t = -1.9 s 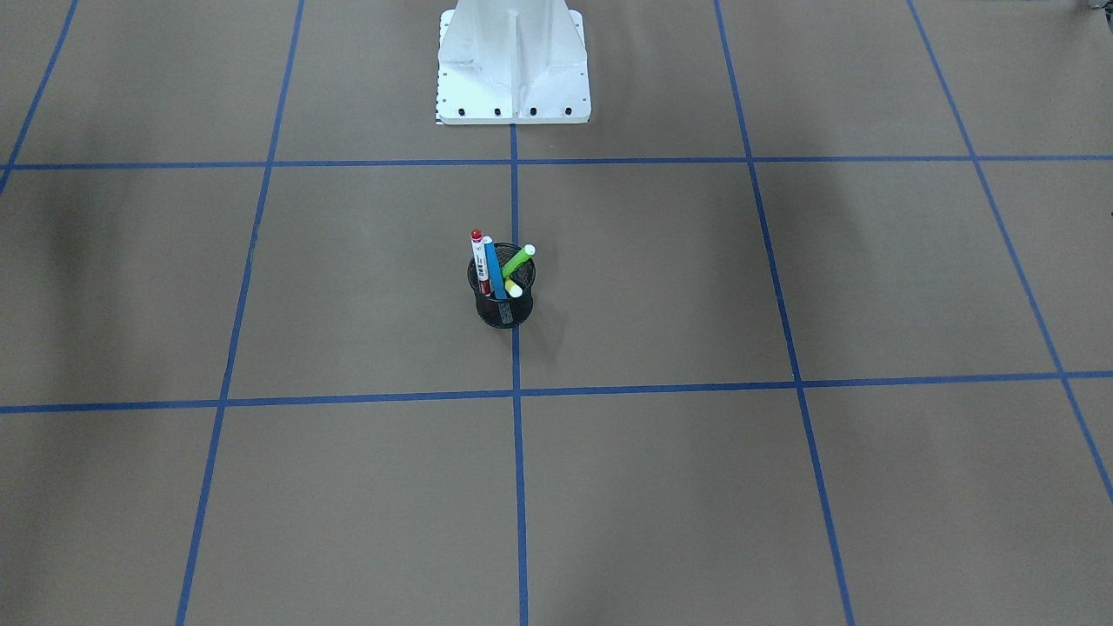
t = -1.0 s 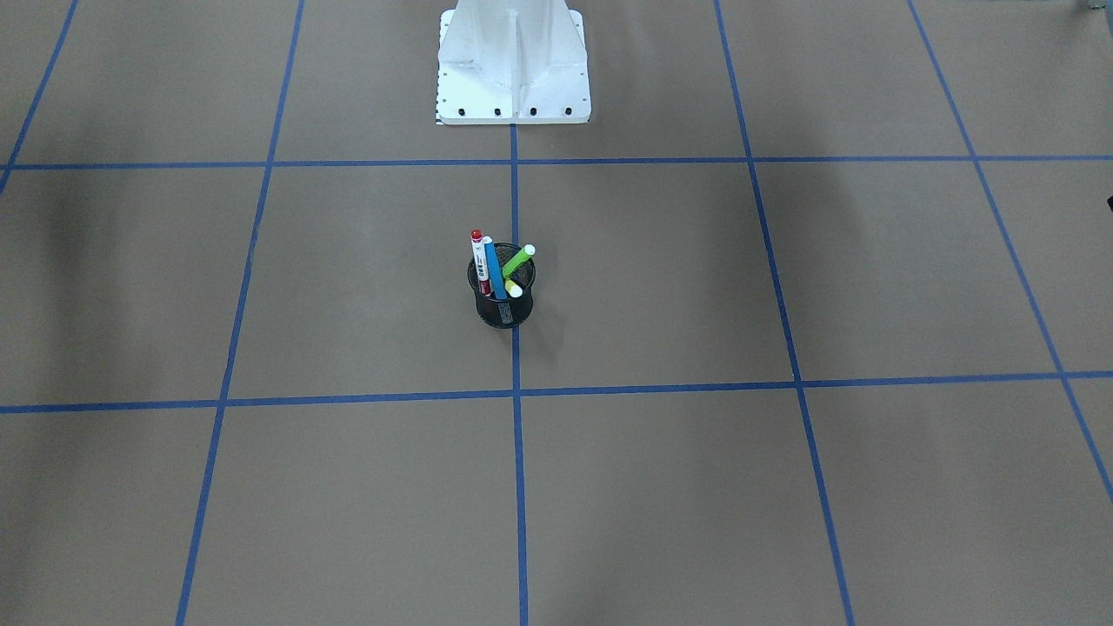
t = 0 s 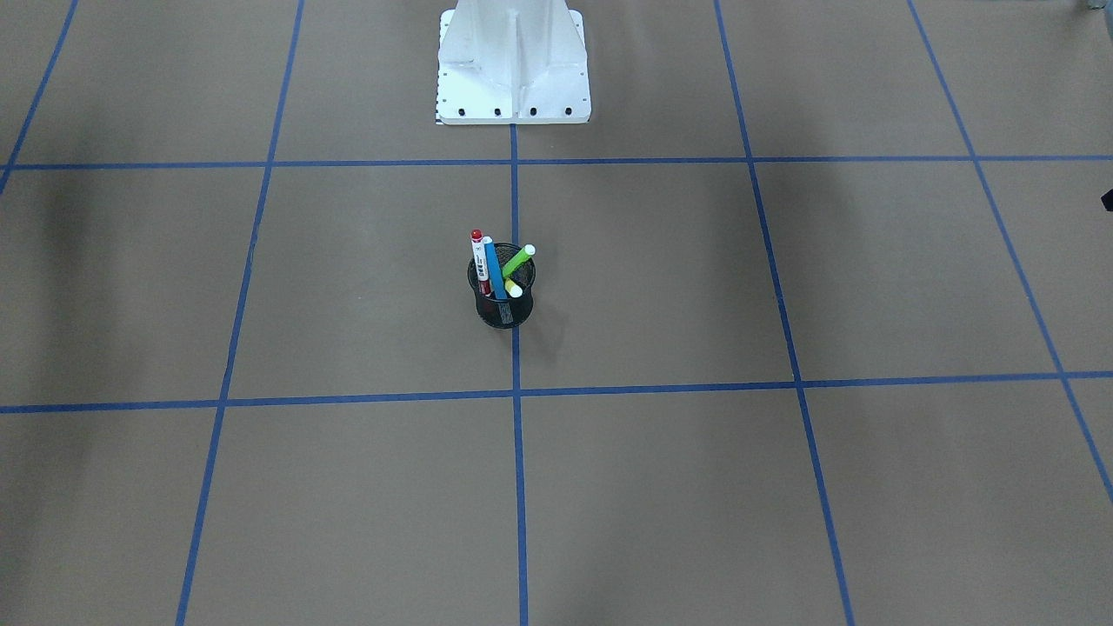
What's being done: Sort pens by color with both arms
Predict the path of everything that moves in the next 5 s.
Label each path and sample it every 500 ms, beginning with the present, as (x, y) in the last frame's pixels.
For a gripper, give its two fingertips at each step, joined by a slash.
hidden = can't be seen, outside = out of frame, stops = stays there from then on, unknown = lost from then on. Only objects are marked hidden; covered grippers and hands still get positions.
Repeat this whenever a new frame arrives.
robot's right gripper: outside outside (11, 269)/outside (177, 270)/(118, 272) (368, 236)/(316, 229) (489, 185)/(443, 171) (528, 196)/(485, 179) (519, 217)/(482, 194) (521, 238)/(489, 214) (516, 247)/(489, 226) (509, 252)/(487, 236)

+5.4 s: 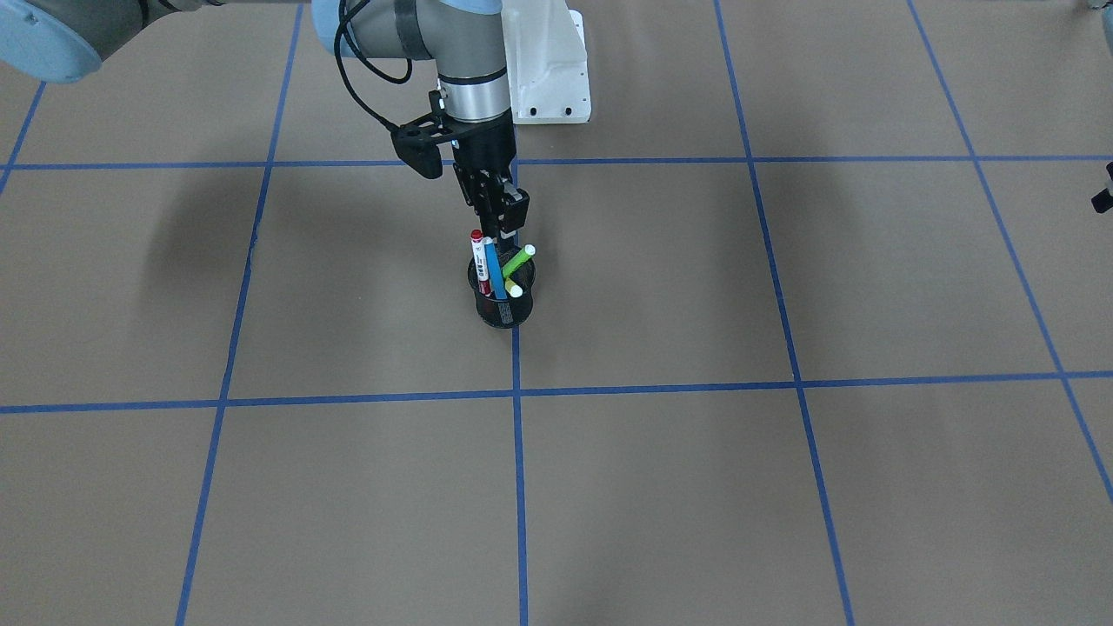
blue pen: (497, 280) (497, 282) (497, 283) (497, 283) (498, 270) (489, 286) (449, 384) (410, 483) (390, 538) (392, 546) (394, 554)
robot's left gripper: outside/(1097, 208) outside/(1097, 208) outside/(1097, 207) outside/(1097, 207) outside/(1097, 207) outside/(1097, 207) outside/(1097, 207) outside/(1097, 207) outside/(1094, 205) outside/(1089, 203) outside/(1066, 223)
robot's right gripper: (506, 252)/(489, 239) (497, 251)/(489, 246) (496, 254)/(485, 246) (493, 256)/(484, 249) (496, 249)/(489, 244) (486, 213)/(477, 208) (444, 231)/(435, 226) (401, 421)/(394, 414) (368, 527)/(362, 518) (375, 542)/(361, 523) (389, 515)/(355, 477)

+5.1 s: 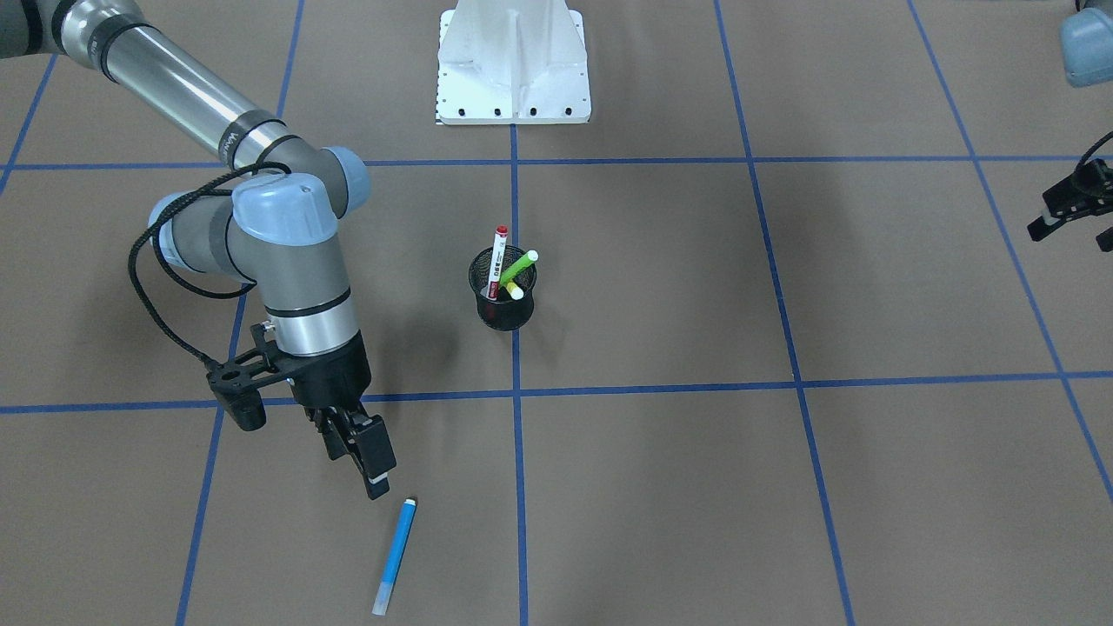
robot's left gripper: (1097, 246)/(1033, 235) (881, 267)/(824, 278) (646, 223)/(592, 244) (557, 215)/(508, 240) (535, 222)/(489, 247) (523, 224)/(481, 246) (510, 227)/(482, 241) (504, 227)/(482, 238) (502, 227)/(482, 236) (505, 234)/(484, 244) (505, 238)/(489, 245)
robot's right gripper: (377, 494)/(340, 458) (288, 439)/(241, 411) (214, 428)/(162, 404) (145, 395)/(89, 381) (137, 385)/(82, 373) (135, 387)/(79, 374) (133, 388)/(78, 375) (132, 390)/(76, 377) stops

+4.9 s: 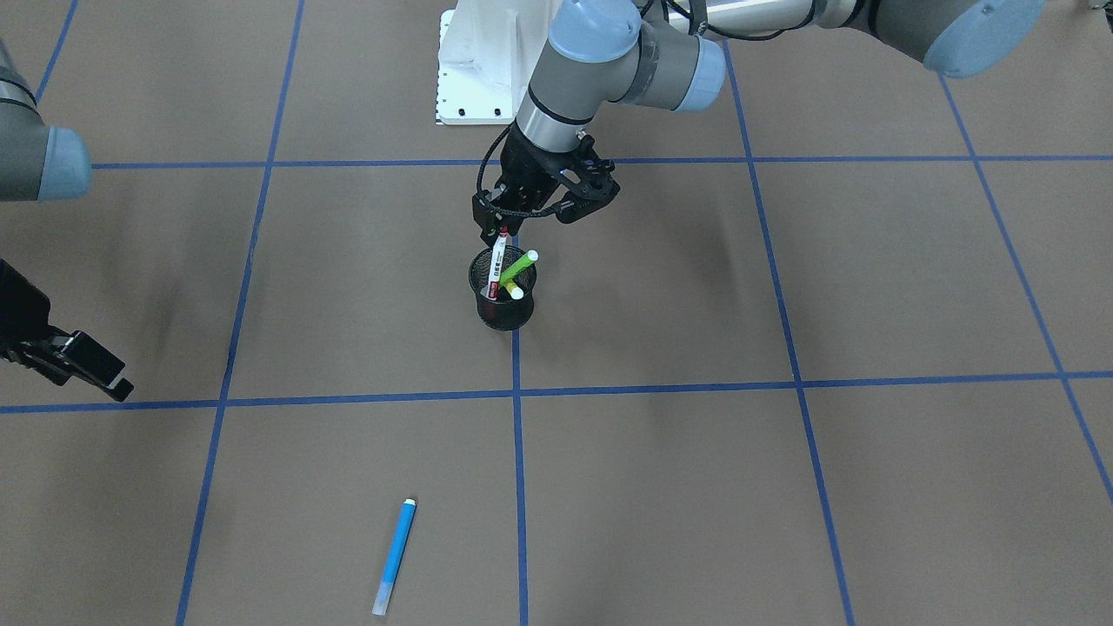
red and white marker: (496, 271) (500, 258) (503, 245) (514, 323) (510, 461) (503, 539) (485, 557) (465, 556) (472, 554) (480, 551) (483, 550)
robot's left gripper: (506, 237)/(488, 245) (501, 238)/(492, 242) (512, 202)/(503, 204) (540, 275)/(531, 277) (514, 448)/(506, 452) (502, 505)/(493, 510) (497, 507)/(488, 513) (500, 485)/(459, 508) (611, 460)/(571, 487) (787, 429)/(764, 457) (884, 389)/(869, 413)
robot's right gripper: (125, 395)/(70, 381) (124, 396)/(69, 382) (125, 398)/(69, 383) (124, 401)/(68, 387) (128, 402)/(71, 388) (130, 401)/(73, 386) (134, 400)/(77, 385) (210, 397)/(157, 380) (426, 348)/(381, 328) (530, 308)/(480, 283) (578, 287)/(521, 259)

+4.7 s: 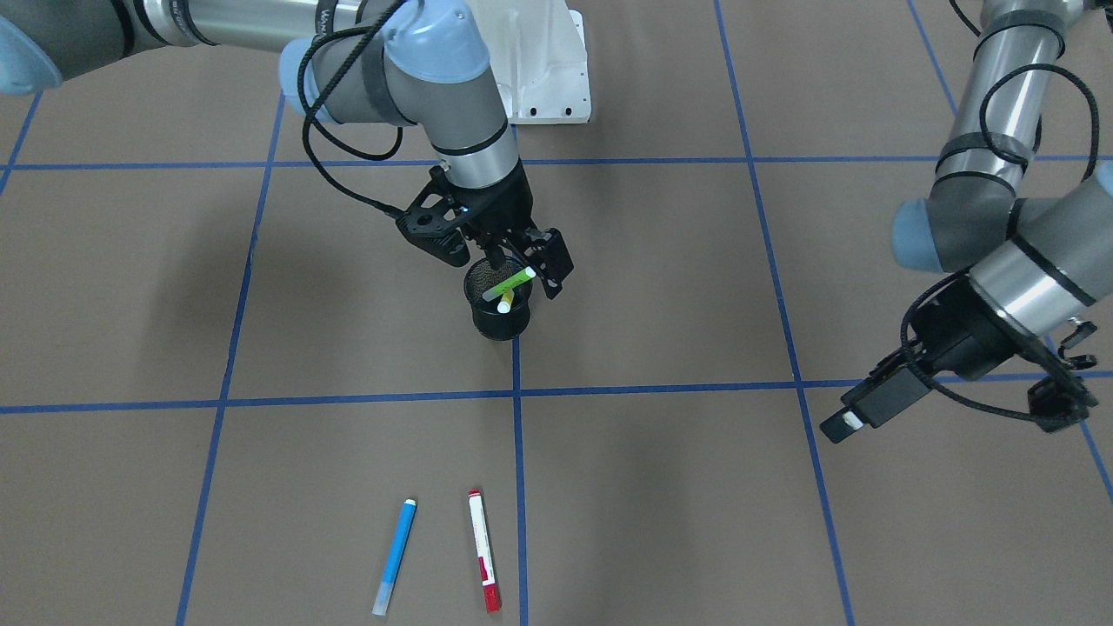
green pen: (506, 287) (506, 287) (506, 287) (506, 287) (506, 287) (506, 287) (507, 286) (508, 285) (510, 274) (517, 307) (525, 364)
robot's left gripper: (851, 408)/(832, 433) (890, 381)/(875, 403) (893, 371)/(879, 392) (893, 367)/(878, 387) (893, 365)/(879, 385) (894, 364)/(880, 384) (893, 364)/(879, 385) (893, 365)/(879, 386) (892, 366)/(877, 387) (891, 366)/(877, 387) (899, 355)/(886, 373)
robot's right gripper: (555, 293)/(504, 266) (578, 278)/(521, 253) (563, 265)/(510, 249) (548, 265)/(505, 255) (541, 267)/(501, 259) (539, 273)/(502, 267) (537, 279)/(513, 276) (530, 280)/(517, 278) (528, 275)/(515, 273) (540, 242)/(524, 240) (543, 321)/(525, 321)

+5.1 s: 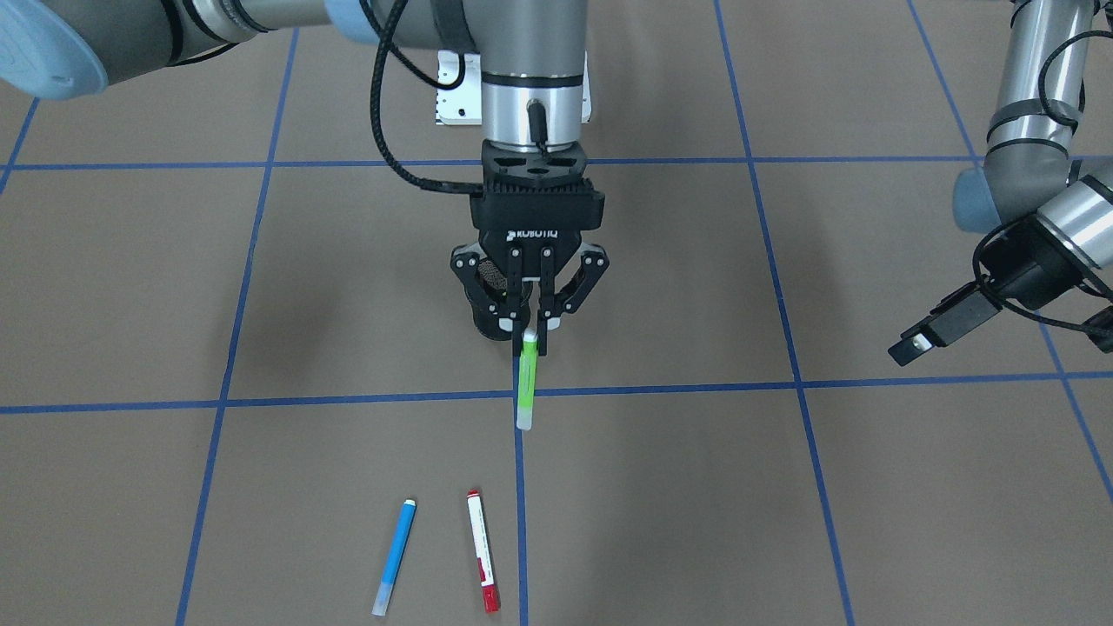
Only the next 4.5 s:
green pen: (527, 381) (528, 435) (529, 488) (528, 529) (514, 524) (507, 521) stops
robot's left gripper: (905, 344)/(894, 357) (911, 290)/(901, 292) (911, 272)/(901, 272) (911, 271)/(901, 271) (910, 274)/(900, 274) (871, 271)/(856, 276) (748, 243)/(715, 263) (636, 226)/(588, 263) (562, 225)/(497, 256) (534, 256)/(456, 269)
robot's right gripper: (535, 361)/(517, 361) (528, 489)/(510, 488) (535, 518)/(519, 517) (538, 502)/(523, 502) (557, 501)/(525, 502) (561, 451)/(478, 465) (356, 392)/(279, 406) (221, 371)/(154, 375) (199, 361)/(134, 367) (194, 361)/(130, 366)

